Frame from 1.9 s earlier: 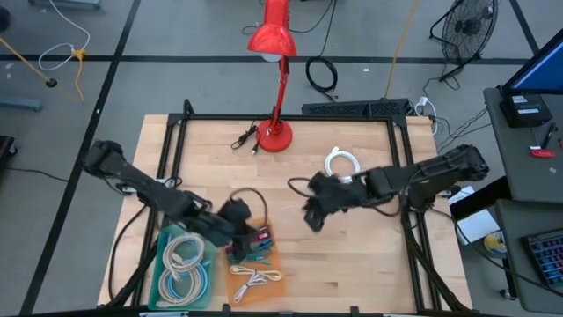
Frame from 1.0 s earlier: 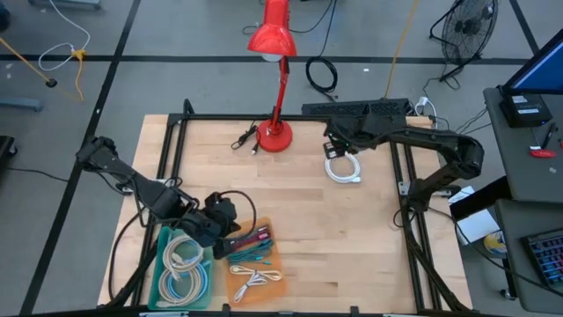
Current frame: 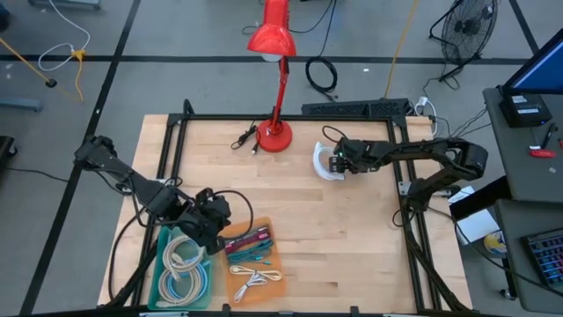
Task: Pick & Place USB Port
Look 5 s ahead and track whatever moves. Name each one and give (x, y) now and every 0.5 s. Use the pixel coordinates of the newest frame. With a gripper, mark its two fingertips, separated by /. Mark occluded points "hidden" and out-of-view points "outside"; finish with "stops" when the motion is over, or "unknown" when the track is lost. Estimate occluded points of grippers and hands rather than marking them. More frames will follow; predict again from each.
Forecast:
white coiled cable: (329, 162) (321, 165) (308, 162) (287, 151) (288, 160) (286, 159) (284, 157) (281, 155) (266, 173) (250, 191) (252, 200)
robot's left gripper: (231, 223)/(232, 223) (231, 223)/(231, 223) (229, 204)/(230, 205) (235, 177)/(235, 177) (257, 182)/(257, 185) (273, 177)/(269, 187) (277, 159)/(275, 170) (286, 161)/(285, 170) (280, 173)/(279, 174) (204, 210)/(201, 212) (226, 222)/(223, 223)
robot's right gripper: (340, 168)/(351, 168) (335, 171)/(336, 171) (320, 161)/(320, 161) (294, 154)/(294, 154) (292, 163)/(292, 163) (291, 162)/(291, 162) (291, 159)/(291, 159) (283, 162)/(283, 162) (276, 172)/(277, 172) (283, 165)/(281, 164) (278, 166)/(275, 166)

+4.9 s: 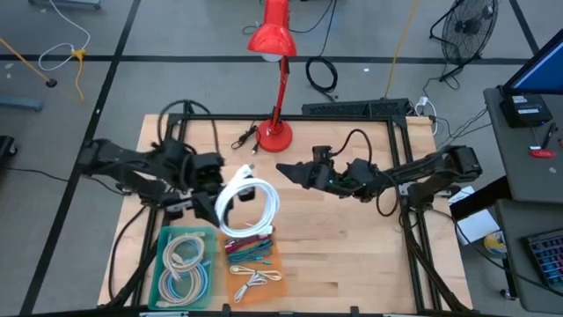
white coiled cable: (247, 203) (270, 188) (271, 187) (233, 203) (195, 219) (167, 246) (182, 253) stops
robot's left gripper: (222, 224)/(218, 225) (251, 203)/(248, 203) (255, 193)/(249, 193) (219, 204)/(216, 204) (199, 237)/(198, 238) (169, 264)/(169, 266) (190, 275)/(190, 277) (188, 274)/(188, 277) (183, 276)/(183, 278) (180, 271)/(179, 276) (183, 278)/(183, 287)
robot's right gripper: (279, 164)/(276, 164) (278, 172)/(274, 172) (277, 180)/(273, 179) (276, 192)/(272, 191) (269, 193)/(267, 192) (269, 198)/(267, 198) (269, 203)/(268, 203) (271, 211)/(269, 210) (272, 218)/(270, 217) stops

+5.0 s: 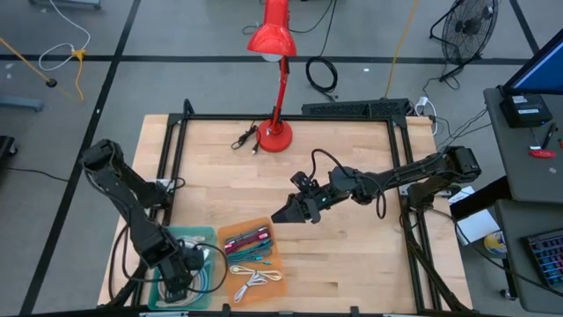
orange tray: (251, 262) (251, 262) (251, 262) (251, 262) (251, 262) (251, 262) (251, 262) (251, 262) (251, 262) (252, 261) (259, 252)
cream bundled cable: (256, 273) (256, 273) (256, 273) (256, 273) (256, 273) (256, 273) (256, 273) (256, 273) (256, 273) (256, 272) (263, 260)
robot's left gripper: (183, 278)/(183, 287) (180, 274)/(181, 285) (178, 259)/(179, 268) (168, 263)/(170, 276) (197, 293)/(198, 301) (211, 309)/(212, 309) (242, 273)/(242, 273) (245, 270)/(245, 270) (244, 273)/(244, 273) (247, 280)/(247, 280) (255, 269)/(255, 269)
robot's right gripper: (273, 220)/(271, 219) (273, 221)/(271, 219) (272, 221)/(271, 220) (274, 228)/(272, 226) (275, 231)/(273, 229) (282, 246)/(281, 244) stops

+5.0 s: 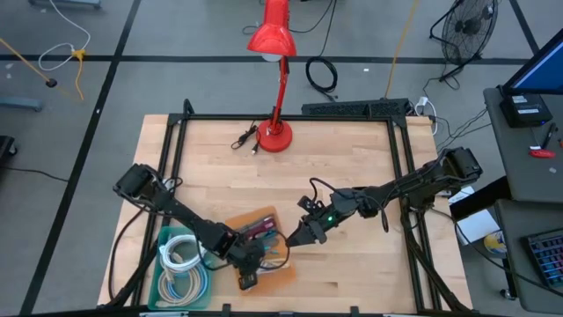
orange tray: (259, 252) (259, 251) (260, 251) (260, 251) (260, 251) (260, 251) (260, 251) (258, 253) (247, 261) (242, 264) (240, 265)
cream bundled cable: (263, 260) (263, 259) (263, 258) (263, 257) (264, 256) (265, 255) (265, 256) (262, 258) (250, 269) (245, 274) (243, 275)
robot's left gripper: (255, 269)/(255, 269) (258, 262)/(258, 262) (261, 257)/(261, 257) (265, 258)/(265, 258) (269, 261)/(269, 261) (267, 261)/(267, 261) (271, 265)/(271, 265) (271, 279)/(271, 279) (237, 301)/(237, 301) (229, 305)/(229, 305) (224, 304)/(224, 304)

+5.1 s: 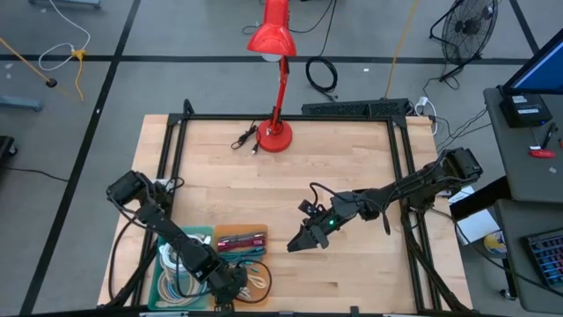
robot's left gripper: (224, 303)/(224, 303) (241, 274)/(241, 274) (253, 217)/(253, 217) (239, 186)/(239, 186) (231, 186)/(231, 186) (233, 184)/(233, 184) (234, 181)/(234, 181) (234, 184)/(234, 184) (233, 185)/(233, 185) (233, 184)/(233, 184) (225, 176)/(225, 176)
robot's right gripper: (288, 250)/(287, 249) (287, 247)/(286, 246) (276, 203)/(276, 203) (284, 140)/(284, 140) (326, 127)/(326, 127) (340, 180)/(340, 180) (352, 191)/(352, 191) (360, 186)/(360, 186) (352, 193)/(352, 193) (352, 178)/(352, 178) (352, 179)/(352, 179)

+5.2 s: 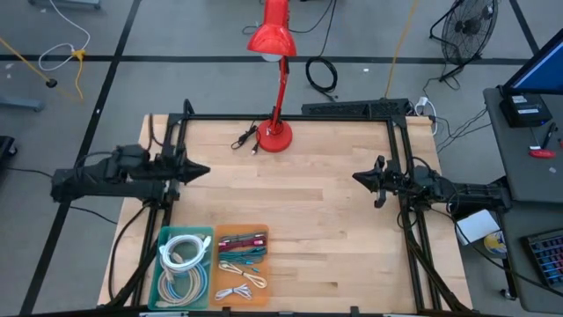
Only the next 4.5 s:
robot's left gripper: (213, 170)/(213, 170) (215, 174)/(215, 174) (220, 180)/(220, 180) stops

